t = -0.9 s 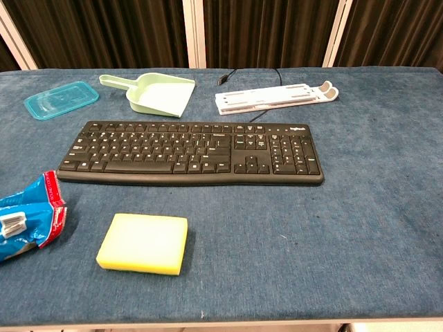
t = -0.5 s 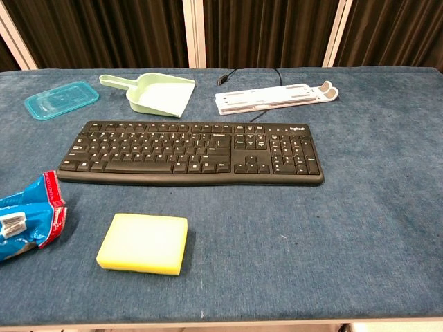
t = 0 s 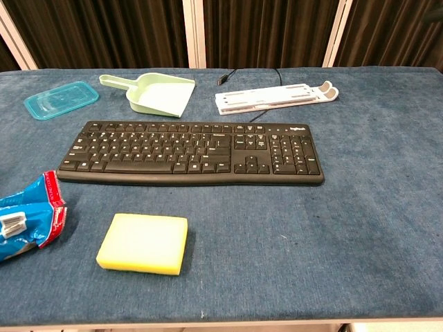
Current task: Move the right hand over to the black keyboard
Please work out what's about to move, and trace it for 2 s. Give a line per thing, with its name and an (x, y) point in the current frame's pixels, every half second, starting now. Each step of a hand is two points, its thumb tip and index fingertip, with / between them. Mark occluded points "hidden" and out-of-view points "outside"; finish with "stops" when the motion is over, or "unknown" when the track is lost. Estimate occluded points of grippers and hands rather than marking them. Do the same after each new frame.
black and silver robot hand: outside (338, 127)/(302, 89) (246, 140)/(213, 138) (238, 159)/(213, 160) (251, 140)/(222, 136)

